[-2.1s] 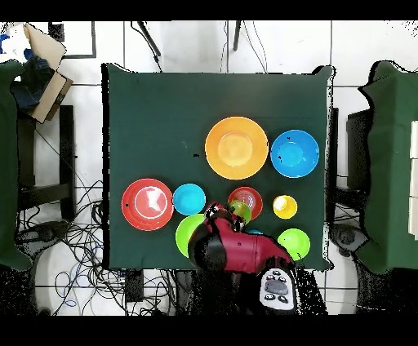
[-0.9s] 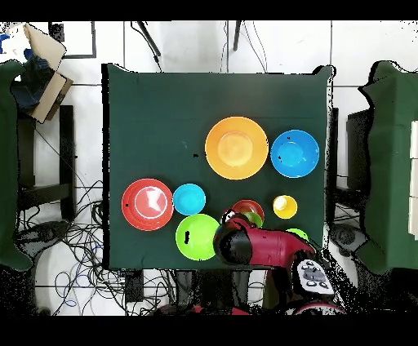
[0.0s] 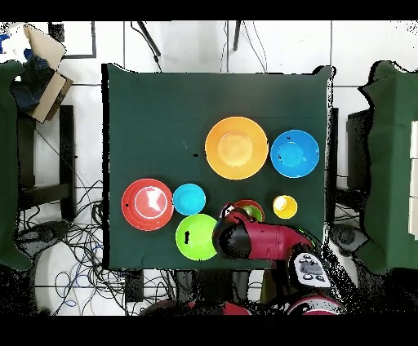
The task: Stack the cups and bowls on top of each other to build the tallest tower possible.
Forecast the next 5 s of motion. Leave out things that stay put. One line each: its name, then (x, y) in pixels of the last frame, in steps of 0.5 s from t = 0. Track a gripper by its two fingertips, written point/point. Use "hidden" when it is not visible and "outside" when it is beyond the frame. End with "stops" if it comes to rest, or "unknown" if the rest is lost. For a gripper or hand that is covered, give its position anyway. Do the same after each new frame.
green cup: (250, 217) (252, 213) (250, 209) (247, 208) (243, 206) (240, 204) (236, 200) (228, 191) (223, 185) (221, 181) (217, 177)
small red bowl: (248, 216) (248, 216) (247, 216) (245, 214) (240, 213) (237, 211) (233, 207) (226, 198) (222, 191) (219, 187) (215, 183)
large orange bowl: (236, 148) (236, 148) (236, 148) (236, 148) (236, 148) (236, 148) (236, 148) (236, 147) (236, 144) (236, 140) (236, 138)
gripper: (242, 208)/(242, 208) (242, 204)/(242, 204) (240, 199)/(240, 199) (236, 199)/(236, 199) (233, 197)/(233, 197) (230, 196)/(230, 196) (227, 192)/(227, 192) (217, 182)/(217, 182) (212, 173)/(212, 173) (212, 169)/(212, 169) (208, 163)/(208, 163)

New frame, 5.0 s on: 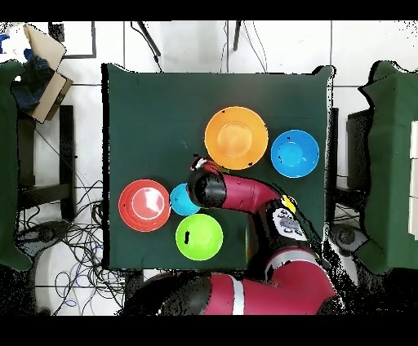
green cup: (217, 177) (204, 161) (194, 152) (187, 142) (180, 130) (176, 123) (175, 123) (175, 127) (177, 131) (167, 130) (162, 131)
small red bowl: (215, 183) (202, 168) (191, 158) hidden hidden hidden hidden hidden hidden (160, 136) (160, 136)
gripper: (208, 163)/(208, 163) (195, 150)/(195, 150) (185, 140)/(185, 140) (181, 131)/(181, 131) (173, 117)/(173, 117) (169, 107)/(169, 107) (171, 111)/(171, 111) (172, 113)/(172, 113) (176, 118)/(176, 118) (164, 114)/(173, 123) (166, 117)/(174, 127)

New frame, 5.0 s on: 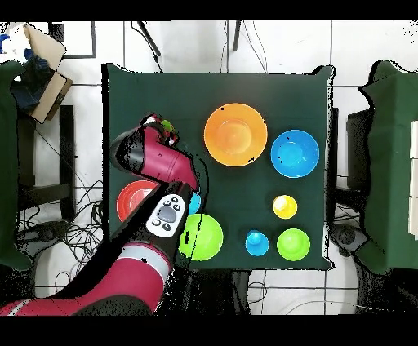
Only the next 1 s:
green cup: (162, 131) (153, 129) (153, 129)
gripper: (165, 117)/(174, 127) (178, 119)/(185, 130) (179, 123)/(187, 134)

